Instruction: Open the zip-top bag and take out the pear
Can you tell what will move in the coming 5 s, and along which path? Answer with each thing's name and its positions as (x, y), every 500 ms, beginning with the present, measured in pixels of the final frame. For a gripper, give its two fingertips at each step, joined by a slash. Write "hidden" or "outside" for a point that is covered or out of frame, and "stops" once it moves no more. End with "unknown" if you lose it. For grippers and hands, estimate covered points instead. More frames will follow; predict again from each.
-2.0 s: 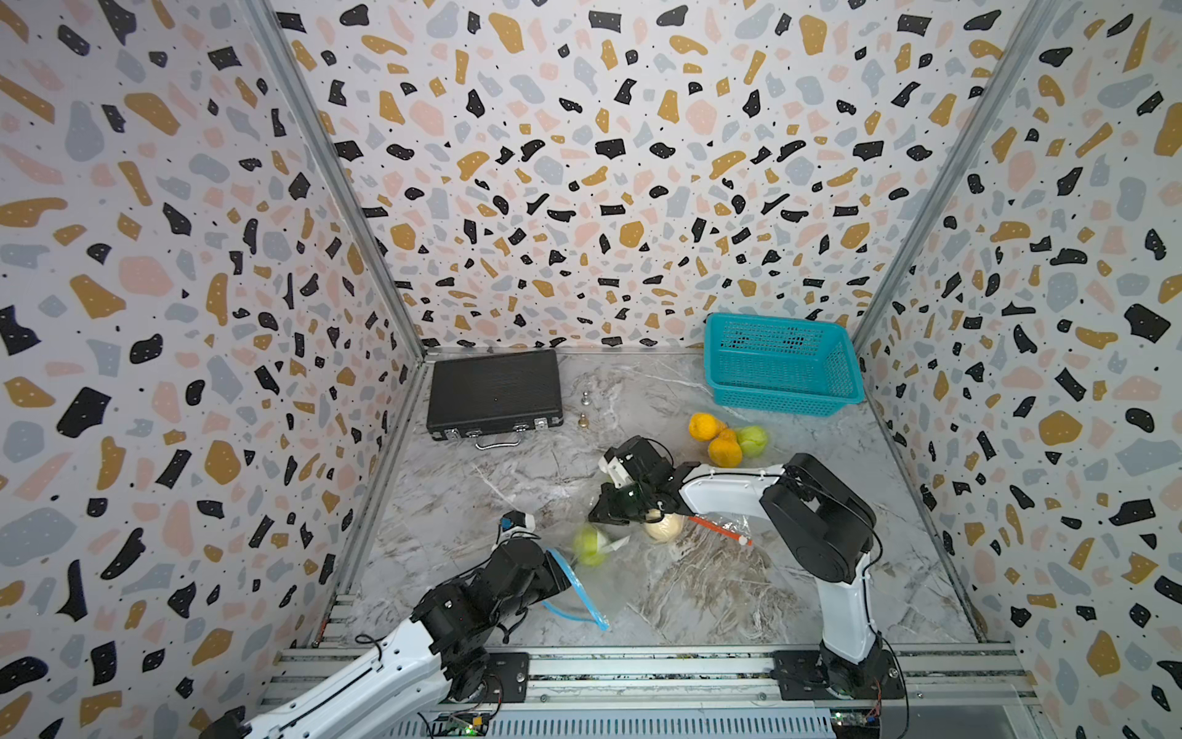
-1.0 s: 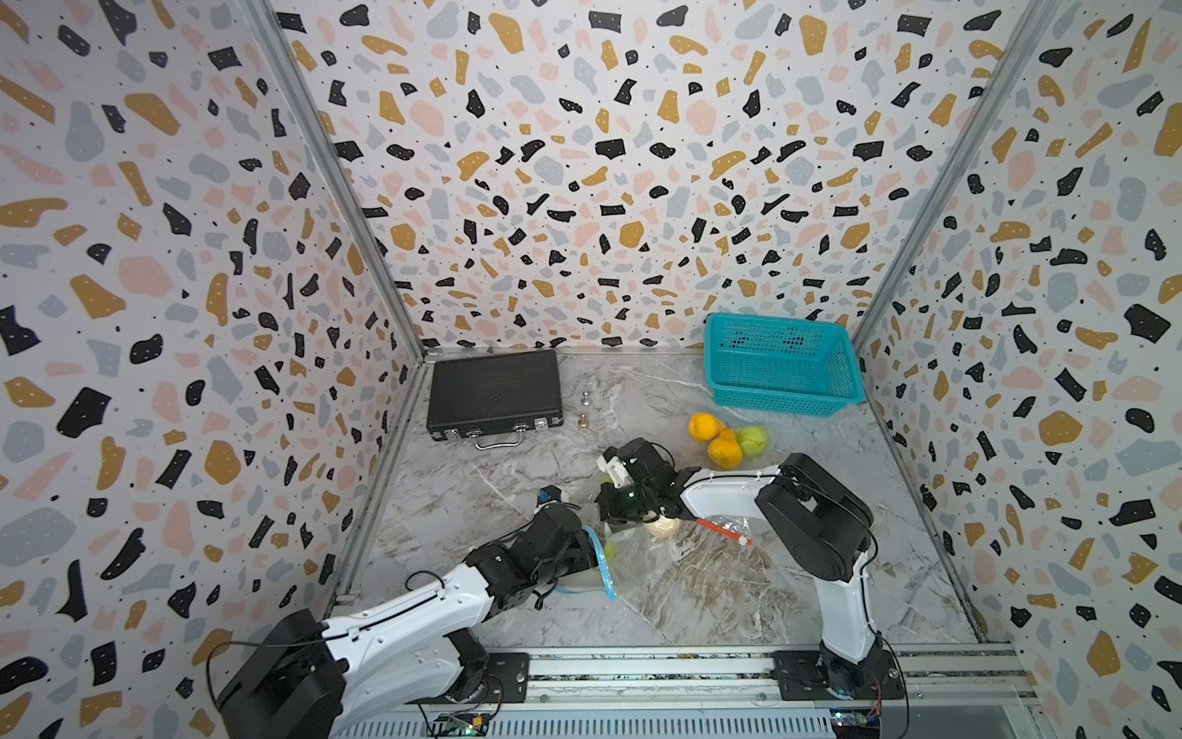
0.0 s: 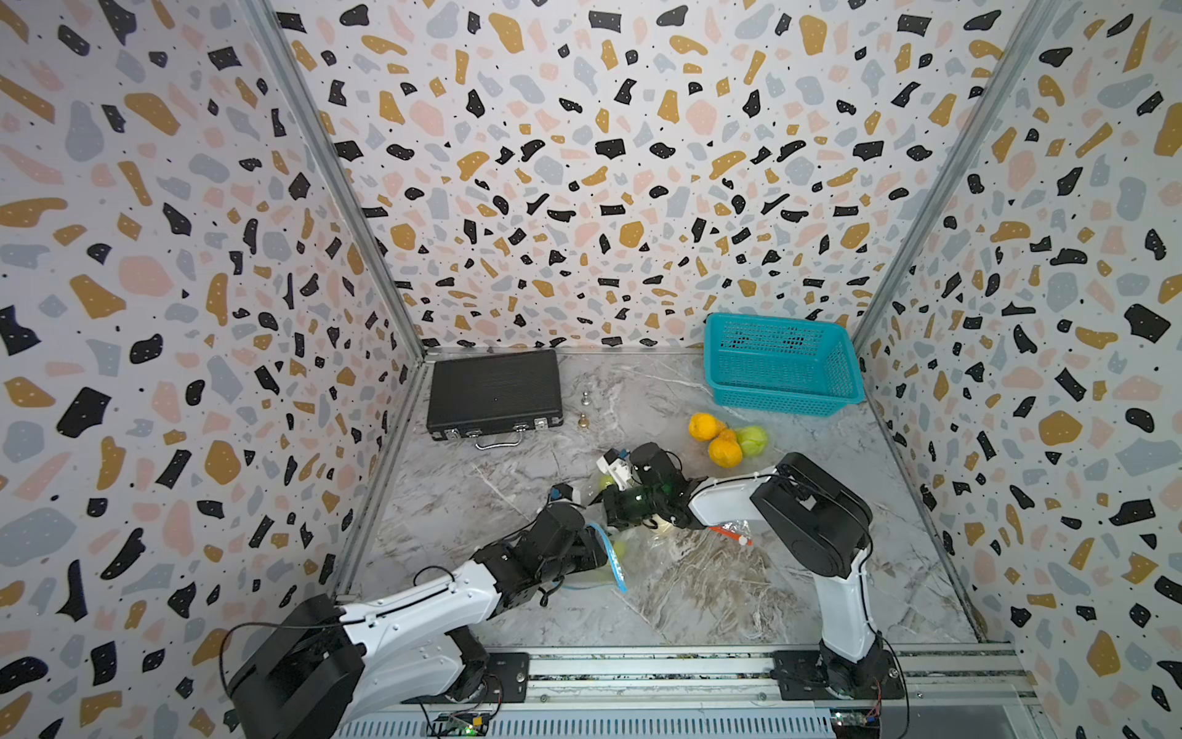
green pear: (608, 549) (605, 550) (595, 554) (572, 566) (554, 562) (552, 531) (576, 484) (596, 456) (601, 449) (659, 398) (736, 331)
green pear: (613, 486) (625, 488) (637, 491) (642, 492) (643, 486) stops
left gripper: (609, 536)/(615, 558) (603, 540)/(609, 561) (590, 546)/(597, 567) (569, 554)/(574, 580) (557, 549)/(552, 576) (556, 520)/(548, 546) (577, 473)/(569, 498) (596, 445)/(587, 467) (601, 436)/(595, 460) (587, 443)/(578, 471) (566, 456)/(554, 488)
right gripper: (604, 515)/(613, 527) (608, 513)/(620, 527) (607, 508)/(623, 521) (605, 492)/(627, 503) (614, 462)/(639, 476) (619, 431)/(632, 448) (618, 427)/(619, 450) (613, 435)/(615, 461) (604, 436)/(612, 463) (659, 386)/(667, 414) (736, 317)/(743, 346)

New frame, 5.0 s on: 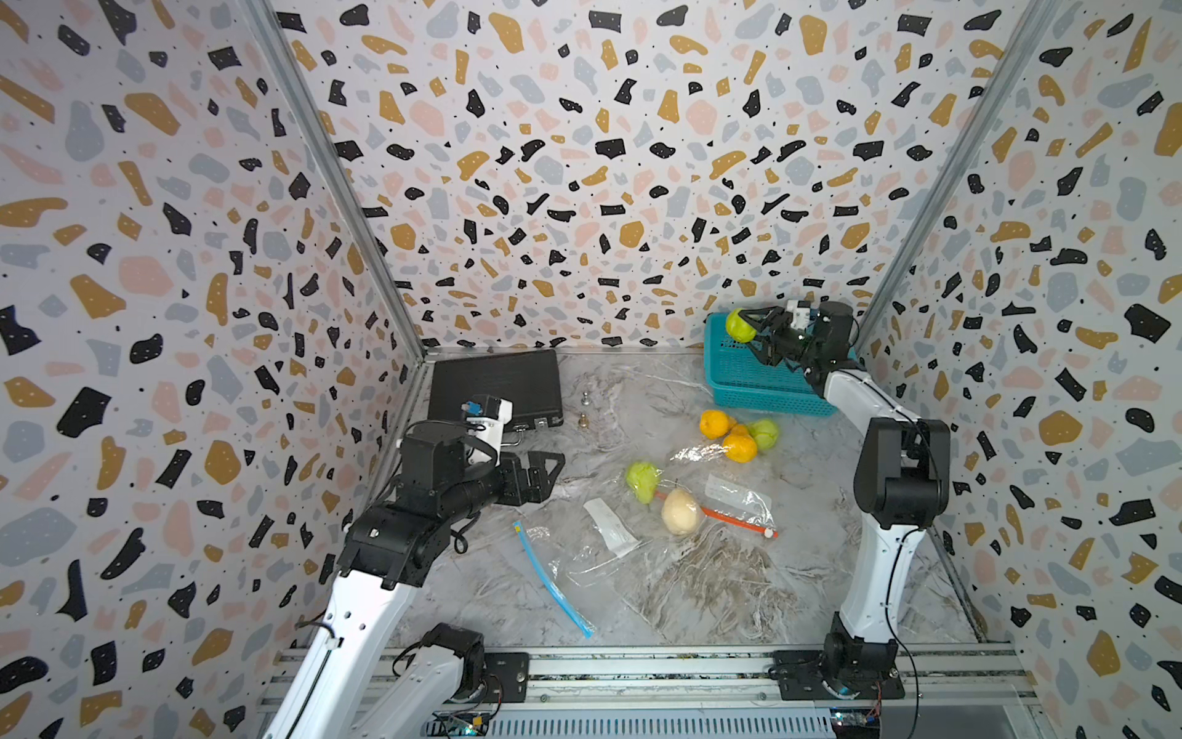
clear bag with blue zipper: (619, 543) (619, 543) (619, 543) (619, 543) (619, 543) (622, 538) (636, 491) (639, 475) (637, 477) (635, 480) (589, 462)
green pear: (741, 327) (748, 353) (745, 363) stops
green pear: (643, 480) (643, 480) (643, 480) (643, 480) (643, 480) (646, 477) hidden hidden hidden hidden (608, 469)
cream pear: (682, 512) (682, 512) (682, 512) (682, 512) (682, 512) (683, 508) hidden hidden hidden (683, 503) (632, 488)
left gripper: (565, 456)/(552, 490) (536, 490)/(535, 523) (496, 466)/(496, 496) (464, 430)/(462, 458) (464, 430)/(462, 462) (460, 429)/(460, 460) (496, 426)/(486, 461) (544, 457)/(529, 487) (574, 479)/(557, 501) (574, 464)/(563, 479) (537, 421)/(532, 432)
right gripper: (741, 312)/(748, 342) (742, 343)/(739, 368) (640, 450)/(648, 484) (530, 552)/(554, 599) (506, 560)/(528, 591) (512, 558)/(523, 578) (571, 480)/(581, 502) (592, 451)/(602, 474) (591, 454)/(600, 478) (591, 460)/(600, 480) (600, 445)/(626, 475)

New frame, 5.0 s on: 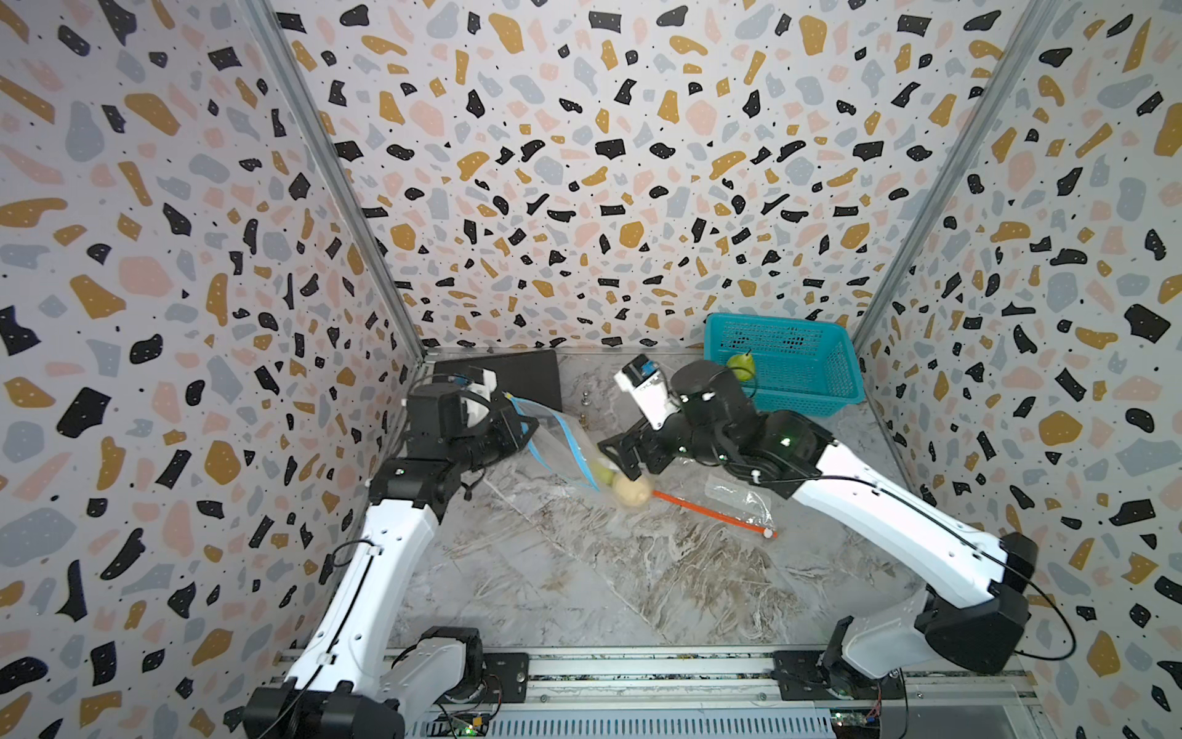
clear bag with blue zipper: (589, 462) (473, 412) (509, 470) (540, 510) (543, 510) (549, 511) (575, 515) (586, 512) (589, 515) stops
green pear: (608, 469) (384, 390) hidden hidden hidden (519, 491) (546, 494) (563, 492) (567, 494) (577, 476) (578, 471)
cream pear: (632, 488) hidden hidden (493, 507) (498, 508) (503, 511) (532, 515) (541, 517) (546, 516) (548, 499) (549, 495)
left gripper: (537, 421)/(532, 432) (537, 383)/(534, 394) (573, 428)/(571, 447) (597, 457)/(596, 481) (598, 456)/(598, 480) (600, 462)/(600, 483) (619, 473)/(618, 484) (639, 472)/(637, 481) (646, 471)/(644, 480) (605, 446)/(593, 471) (543, 447)/(544, 466)
right gripper: (600, 445)/(626, 475) (670, 433)/(701, 468) (656, 463)/(680, 485) (627, 489)/(645, 504) (590, 512)/(610, 526) (583, 515)/(601, 529) (620, 518)/(633, 530) (630, 524)/(641, 535) (622, 526)/(635, 543) stops

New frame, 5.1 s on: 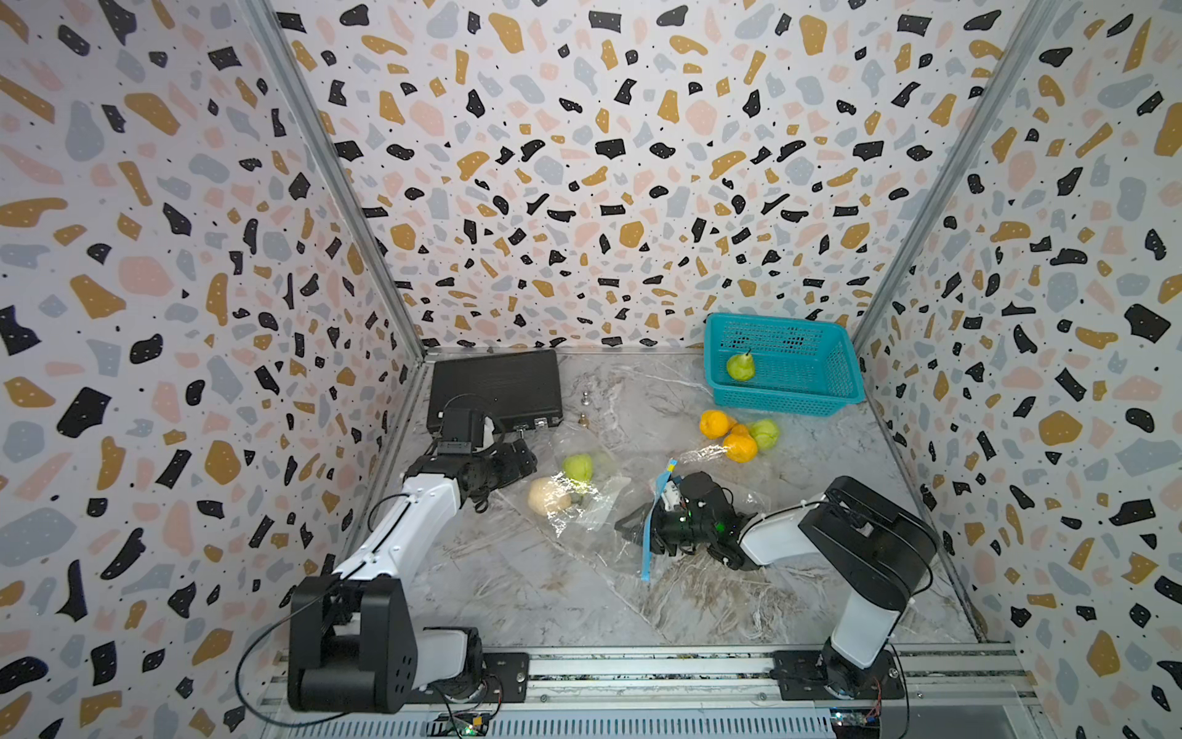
green pear: (578, 471) (578, 471) (578, 473) (575, 473) (572, 473) (568, 472) (567, 473) (571, 474) (572, 493) (569, 499) (573, 506)
cream pear: (549, 495) (549, 497) (550, 497) (549, 497) (546, 497) (545, 497) (549, 498) (559, 501) (583, 528) (585, 540) (592, 553)
left gripper: (530, 449)/(536, 466) (542, 460)/(545, 473) (551, 463)/(550, 475) (560, 464)/(558, 476) (559, 461)/(557, 477) (554, 460)/(553, 478) (557, 458)/(555, 474) (567, 455)/(562, 468) (570, 473)/(563, 488) (566, 505)/(562, 519) (573, 530)/(571, 545)

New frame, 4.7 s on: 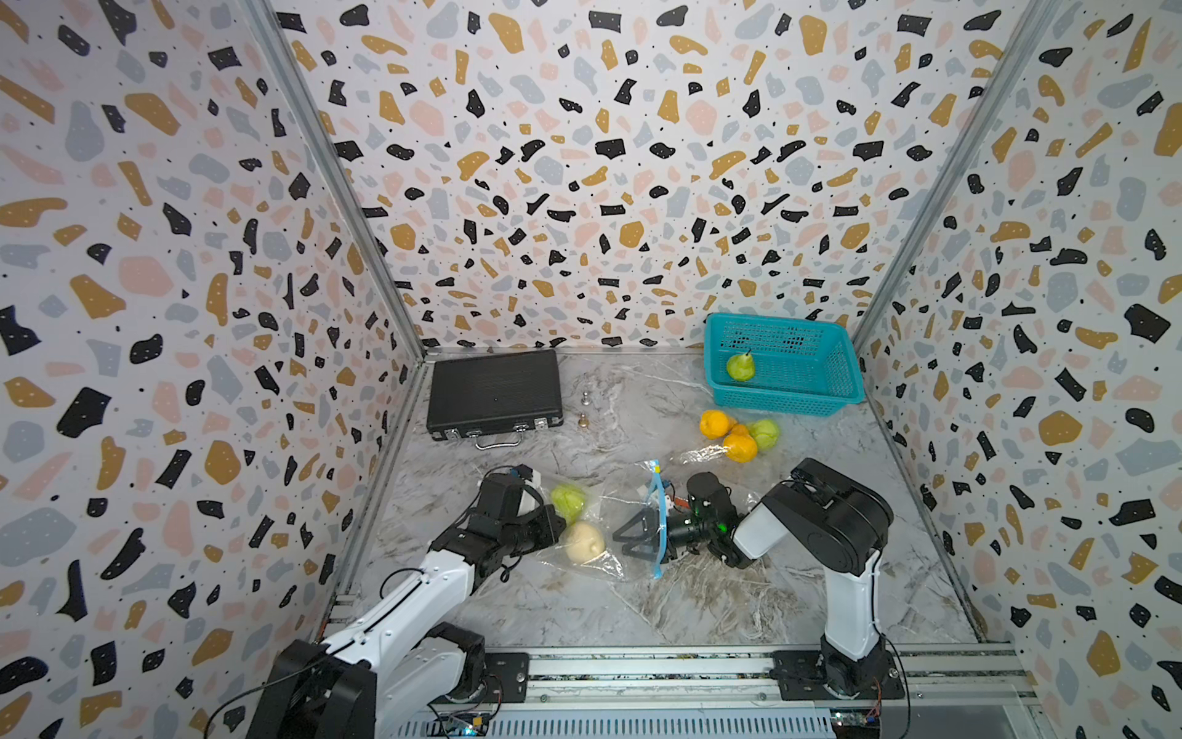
clear bag with blue zipper: (608, 521) (611, 528) (611, 530) (615, 530) (631, 513) (638, 515) (642, 521) (640, 523) (639, 524) (649, 521) (665, 515)
green pear: (567, 501) (576, 510) (585, 505) (585, 504) (603, 508) (609, 513) (606, 512) (603, 511) (602, 510) (615, 508) (635, 503)
cream pear: (584, 543) (598, 560) (600, 563) (616, 562) (650, 541) (660, 544) (658, 551) (656, 552) (654, 552) (682, 546) (722, 534)
left gripper: (563, 519)/(561, 532) (580, 538)/(578, 554) (589, 531)/(587, 546) (572, 525)/(572, 542) (552, 518)/(553, 534) (575, 512)/(565, 537) (611, 537)/(600, 559) (616, 544)/(604, 563) (611, 545)/(601, 563) (602, 543)/(594, 562) (594, 540)/(587, 560)
right gripper: (613, 534)/(626, 551) (606, 538)/(619, 556) (597, 545)/(615, 561) (612, 545)/(629, 563) (646, 526)/(664, 546) (653, 528)/(673, 547) (652, 536)/(674, 553) (654, 539)/(674, 554) (655, 539)/(672, 554) (682, 535)/(701, 551) (720, 523)/(740, 541)

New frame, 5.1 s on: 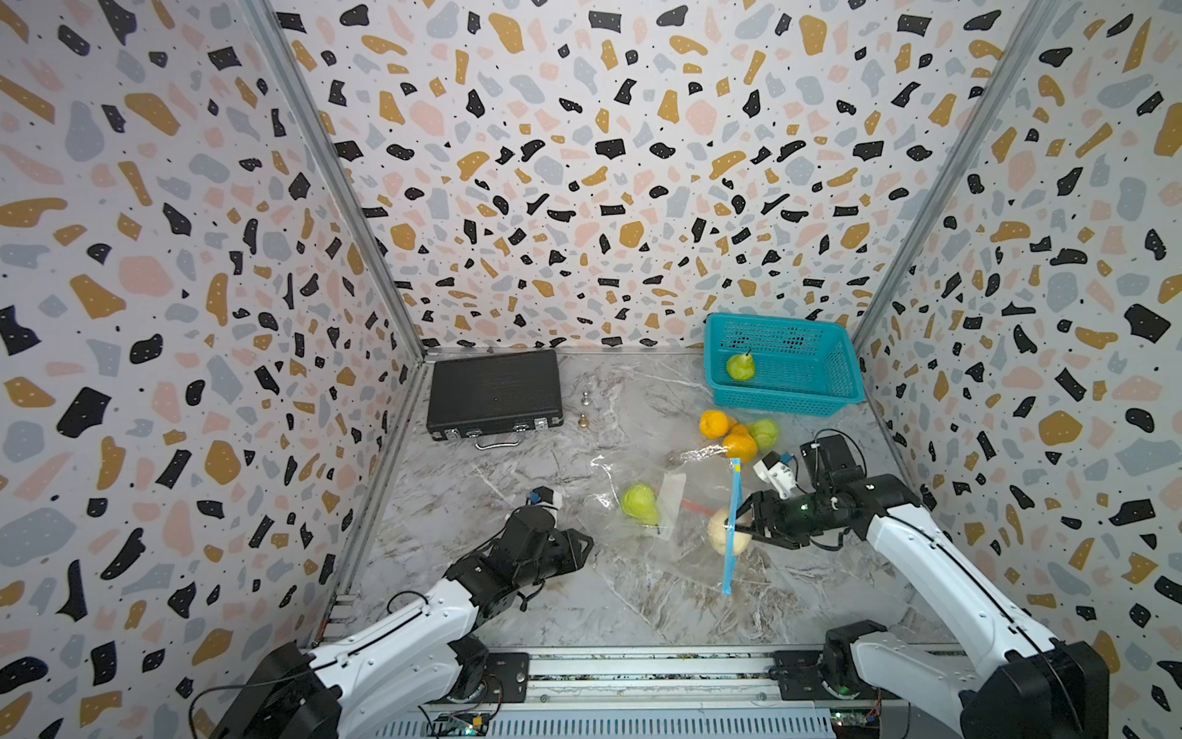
clear bag with blue zipper: (669, 514) (681, 518) (696, 521) (696, 521) (695, 526) (692, 536) (691, 539) (692, 538) (689, 527) (689, 515) (691, 510)
green pear: (639, 503) (647, 503) (659, 499) (659, 499) (660, 503) (661, 512) (663, 515) (666, 515) (667, 509) (676, 513) (687, 523)
cream pear: (730, 532) (769, 491) (790, 383) (791, 351) stops
left gripper: (593, 539)/(585, 560) (588, 533)/(580, 554) (593, 517)/(581, 540) (606, 485)/(593, 509) (619, 473)/(606, 490) (615, 497)/(607, 508) (615, 506)/(610, 515) (619, 505)/(614, 514) (629, 493)/(623, 503) (637, 486)/(630, 495) (639, 486)/(633, 495)
right gripper: (728, 521)/(748, 539) (760, 479)/(782, 493) (779, 375)/(802, 391) (788, 358)/(811, 377) (787, 420)/(813, 444) (771, 488)/(793, 513) (755, 518)/(774, 544) (739, 521)/(755, 549) (720, 517)/(735, 542) (708, 506)/(720, 536) (704, 497)/(713, 536)

